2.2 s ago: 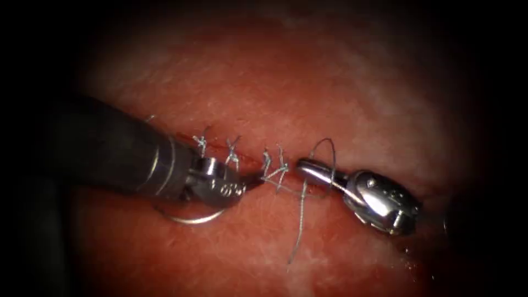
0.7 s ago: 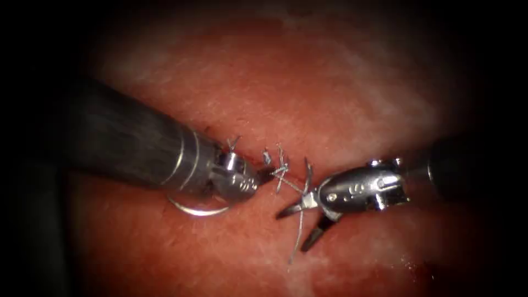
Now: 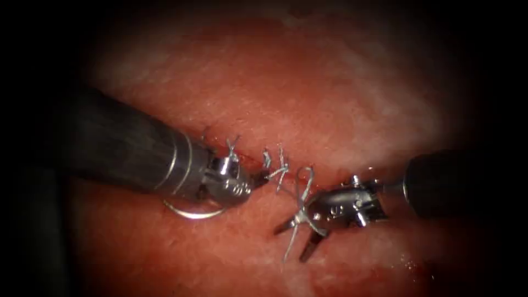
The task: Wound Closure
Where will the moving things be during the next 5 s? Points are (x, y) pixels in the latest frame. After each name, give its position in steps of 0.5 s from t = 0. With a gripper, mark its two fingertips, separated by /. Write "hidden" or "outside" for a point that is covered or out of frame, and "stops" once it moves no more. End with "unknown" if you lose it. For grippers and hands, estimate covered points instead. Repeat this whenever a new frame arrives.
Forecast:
curved suture needle: (196, 211) (192, 218) (176, 246) hidden hidden hidden hidden hidden hidden hidden hidden
blue-grey suture thread: (299, 203) (294, 200) (294, 208) (289, 219) (285, 224) (288, 214) (290, 210) (290, 210) (290, 210) (295, 210) (300, 210)
left gripper: (268, 172)/(270, 178) (262, 181)/(264, 186) (249, 206)/(250, 212) (233, 261)/(234, 266) outside outside outside outside outside outside outside
right gripper: (275, 233)/(302, 261) (278, 233)/(282, 237) (287, 232)/(291, 236) (296, 194)/(299, 199) (306, 169)/(309, 174) (310, 154)/(312, 159) (314, 145)/(316, 149) (314, 144)/(316, 147) (314, 142)/(316, 146) (325, 154)/(331, 147) (338, 169)/(349, 148)

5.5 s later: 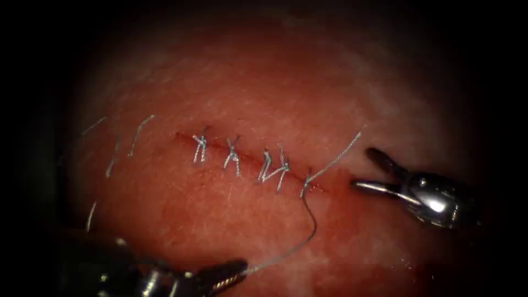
curved suture needle: (94, 237) (135, 197) (175, 158) (193, 170) (204, 195) (216, 219) (219, 223) (219, 222) (219, 222) (215, 224) (209, 219)
blue-grey suture thread: (306, 210) (317, 187) (328, 165) (330, 168) (329, 176) (328, 185) (328, 187) (327, 188) (326, 188) (323, 186) (315, 184)
left gripper: (245, 263)/(247, 273) (261, 210)/(262, 219) (277, 156)/(277, 164) (285, 160)/(286, 168) (292, 179)/(292, 187) (298, 198)/(298, 205) (300, 200)/(300, 208) (301, 199)/(300, 207) (301, 199)/(300, 207) (297, 201)/(296, 209) (290, 197)/(290, 204)
right gripper: (351, 184)/(368, 150) (327, 185)/(338, 164) (303, 187)/(307, 179) (303, 179)/(312, 172) (309, 168)/(325, 159) (315, 158)/(338, 147) (316, 160)/(335, 152) (315, 165)/(328, 160) (316, 163)/(322, 162) (313, 155)/(317, 154) (307, 162)/(311, 160)

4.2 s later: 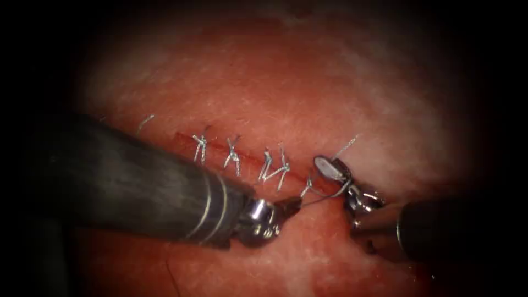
curved suture needle: (219, 223) (212, 225) (206, 214) (191, 120) (190, 64) (202, 39) (204, 33) (206, 30) (207, 24) (205, 12) (215, 12)
blue-grey suture thread: (326, 187) (321, 186) (312, 182) (298, 153) (291, 136) (289, 132) (288, 137) (288, 138) (289, 139) (292, 140) (302, 141)
left gripper: (300, 200)/(299, 207) (295, 202)/(294, 210) (286, 193)/(287, 200) (262, 98)/(262, 105) (259, 45)/(260, 51) (267, 22)/(267, 28) (269, 17)/(269, 23) (271, 13)/(271, 18) (272, 8)/(272, 14) (269, 3)/(269, 8) (277, 2)/(277, 7)
right gripper: (316, 158)/(320, 158) (311, 153)/(315, 152) (304, 167)/(308, 165) (310, 166)/(314, 164) (303, 191)/(307, 187) (288, 221)/(291, 215) (278, 232)/(280, 228) (278, 234)/(279, 235) (279, 238)/(280, 242) (289, 242)/(288, 263) (315, 247)/(324, 233)

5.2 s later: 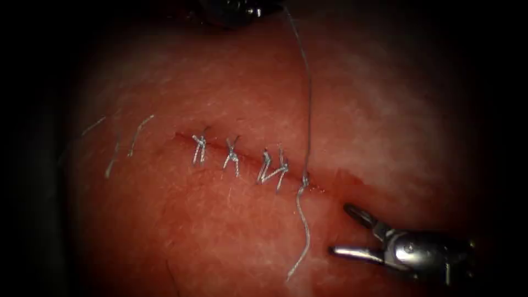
curved suture needle: (221, 15) (227, 27) (233, 38) (241, 46) (251, 52) (260, 57) (286, 54) (323, 89) (338, 114) stops
blue-grey suture thread: (309, 142) (309, 144) (310, 146) (324, 149) (346, 152) (369, 155) (391, 161) (414, 182) (423, 194) stops
left gripper: (283, 2)/(283, 8) (298, 14)/(299, 22) (314, 25)/(315, 35) (325, 35)/(327, 46) (334, 44)/(335, 55) (342, 53)/(344, 64) (364, 71)/(366, 81) (373, 81)/(374, 104) (332, 49)/(345, 125) (316, 187)/(309, 229) (302, 220)/(305, 262)
right gripper: (329, 250)/(346, 206) (308, 216)/(326, 176) (287, 181)/(307, 146) (279, 164)/(296, 137) (279, 159)/(291, 141) (280, 154)/(285, 144) (345, 159)/(358, 138) (426, 165)/(443, 137) (433, 169)/(454, 140) (406, 180)/(426, 148) (395, 185)/(415, 151)

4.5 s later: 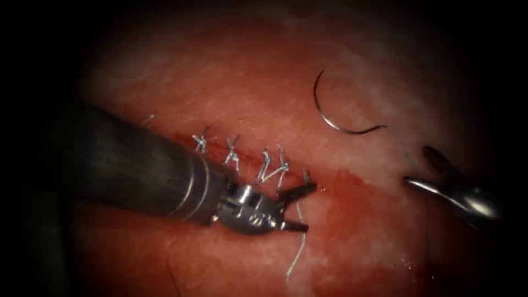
left gripper: (316, 187)/(309, 229) (302, 220)/(305, 262) (289, 252)/(301, 295) (288, 238)/(304, 271) (302, 266)/(308, 277) (304, 262)/(307, 270) (308, 263)/(310, 270) (311, 265)/(314, 272) (307, 266)/(310, 274) (284, 267)/(288, 283) (260, 269)/(266, 292)
right gripper: (406, 180)/(426, 148) (395, 185)/(415, 151) (384, 190)/(404, 154) (377, 193)/(397, 158) (371, 196)/(393, 161) (314, 236)/(321, 194) (290, 233)/(297, 193) (277, 222)/(285, 184) (275, 217)/(284, 179) (309, 212)/(321, 173) (343, 207)/(358, 166)

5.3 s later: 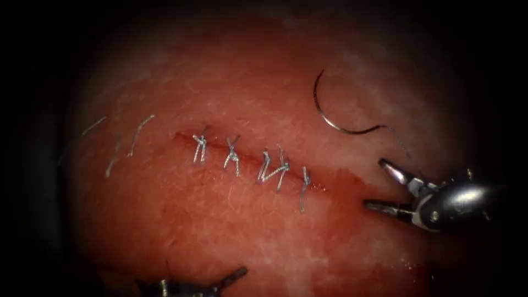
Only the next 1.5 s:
left gripper: (246, 270)/(253, 296) (218, 223)/(224, 256) (189, 177)/(196, 216) (172, 149)/(178, 191)
right gripper: (364, 204)/(380, 162) (357, 209)/(371, 164) (351, 213)/(363, 166) (347, 216)/(357, 167)

